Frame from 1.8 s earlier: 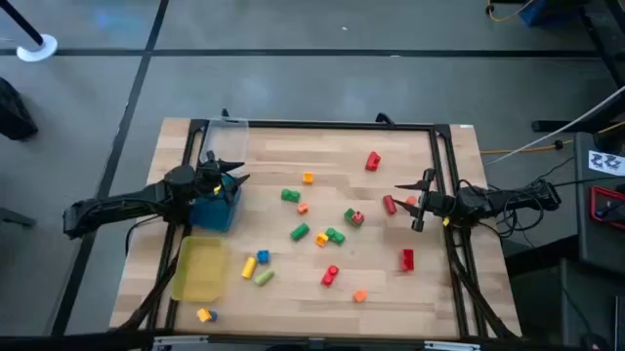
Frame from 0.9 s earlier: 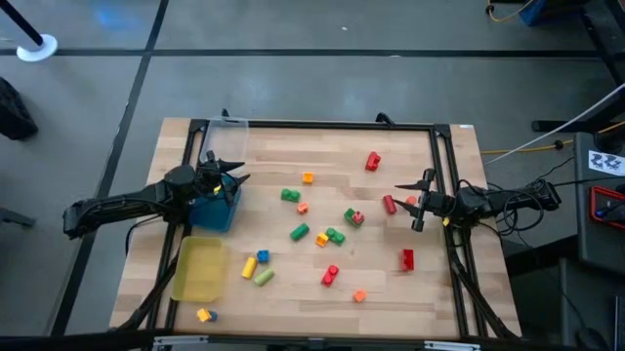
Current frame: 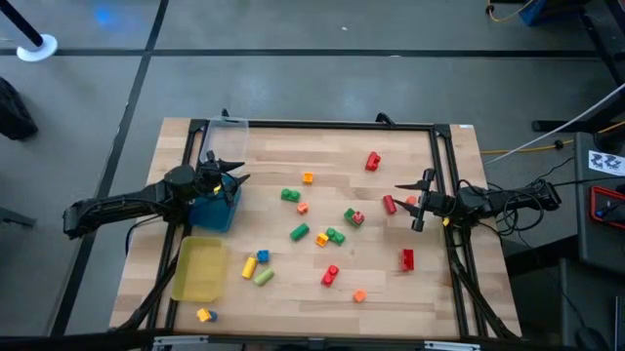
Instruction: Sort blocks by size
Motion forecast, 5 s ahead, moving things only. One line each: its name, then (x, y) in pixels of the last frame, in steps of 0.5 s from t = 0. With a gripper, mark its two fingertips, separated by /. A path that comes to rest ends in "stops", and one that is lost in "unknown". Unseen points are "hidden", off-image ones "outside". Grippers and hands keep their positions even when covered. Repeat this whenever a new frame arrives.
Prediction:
green two-stud block: (290, 196) (290, 196) (290, 196) (290, 196) (290, 196) (290, 196) (290, 194) hidden hidden hidden (236, 144)
robot's left gripper: (245, 164)/(250, 175) (244, 158)/(248, 167) (258, 152)/(261, 165) (285, 169)/(286, 182) (292, 182)/(291, 194) (291, 188)/(289, 199) (289, 189)/(288, 197) (287, 176)/(286, 182) (247, 139)/(248, 147) (227, 129)/(231, 136) (229, 128)/(235, 138)

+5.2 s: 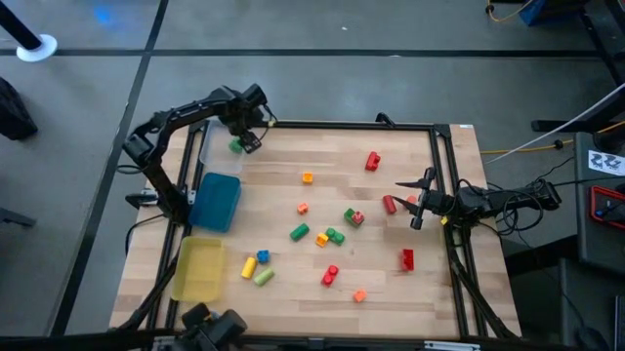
small yellow-orange block: (308, 177) (308, 177) (308, 177) (308, 180) (309, 178) (308, 176) hidden (231, 184) (220, 193) (213, 199) (212, 200)
robot's left gripper: (240, 133)/(247, 142) (286, 141)/(289, 151) (310, 153)/(310, 164) (311, 169)/(310, 180) (310, 174)/(309, 184) (308, 175)/(308, 181) (272, 177)/(273, 184) (234, 180)/(237, 188) (215, 190)/(218, 199) (218, 187)/(223, 196) (239, 196)/(245, 205)

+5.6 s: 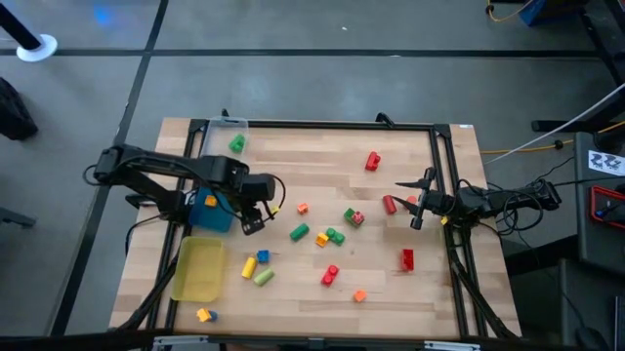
robot's left gripper: (252, 209)/(256, 219) (254, 230)/(255, 246) (261, 244)/(260, 260) (265, 247)/(265, 263) (267, 246)/(267, 262) (266, 249)/(267, 264) (266, 249)/(267, 257) (234, 214)/(235, 222) (226, 190)/(229, 199) (223, 182)/(226, 191) (220, 182)/(223, 191)

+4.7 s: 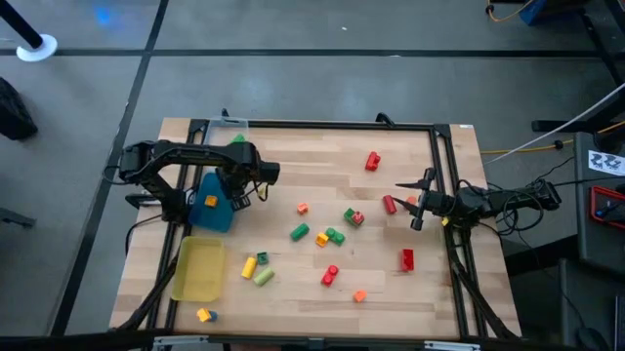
robot's left gripper: (222, 181)/(226, 190) (210, 187)/(215, 195) (212, 191)/(216, 200) (205, 186)/(211, 198) (240, 174)/(248, 185) (260, 165)/(267, 176) stops
robot's right gripper: (392, 197)/(395, 185) (392, 191)/(397, 178) (388, 192)/(392, 180) (387, 180)/(392, 168) (380, 167)/(380, 154) (374, 150)/(376, 139) (366, 155)/(370, 146) (370, 156)/(376, 148) (367, 155)/(373, 147) (367, 155)/(374, 147) (367, 162)/(374, 154)

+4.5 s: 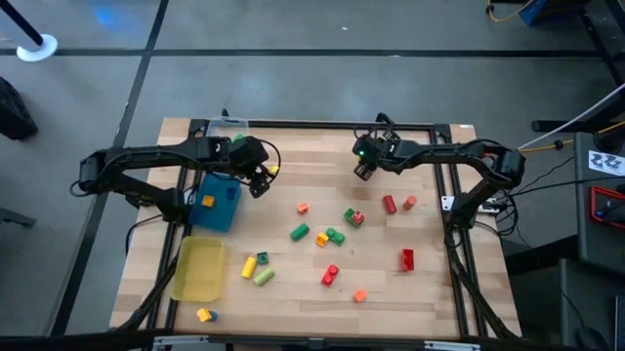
red two-stud block: hidden hidden hidden (379, 167) (379, 167) (379, 167) (380, 166) (381, 166) (380, 165) (366, 162) (346, 162)
robot's right gripper: (367, 155)/(374, 147) (367, 162)/(374, 154) (370, 164)/(376, 155) (376, 167)/(382, 159) (380, 170)/(388, 164) (376, 169)/(385, 164) (376, 168)/(385, 163) (377, 169)/(385, 164) (378, 167)/(381, 165) (368, 164)/(371, 162) (349, 157)/(350, 157)

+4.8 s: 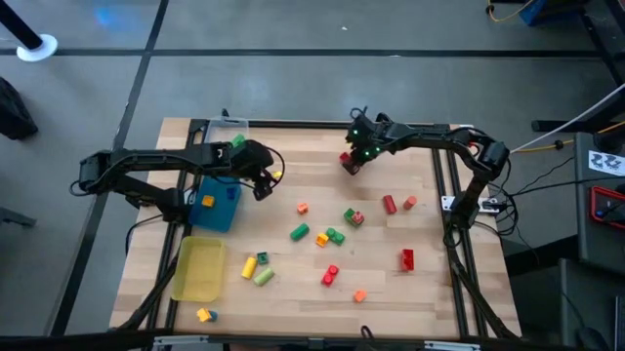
red two-stud block: (348, 160) (343, 165) (339, 170) (339, 170) (339, 170) (338, 170) (336, 171) (334, 172) (330, 172) (318, 170) (310, 163)
robot's left gripper: (269, 165)/(274, 178) (273, 163)/(278, 175) (295, 161)/(299, 174) (296, 165)/(299, 178) (296, 165)/(299, 178) (296, 165)/(299, 178) (296, 165)/(299, 178) (296, 165)/(299, 178) (296, 165)/(300, 178) (302, 161)/(307, 173) (296, 153)/(305, 162)
robot's right gripper: (351, 159)/(352, 158) (349, 157)/(351, 155) (349, 163)/(351, 157) (344, 173)/(346, 163) (340, 173)/(342, 163) (341, 174)/(343, 163) (342, 175)/(344, 165) (343, 167)/(344, 166) (329, 173)/(329, 172) (318, 168)/(318, 168) (310, 160)/(311, 160)

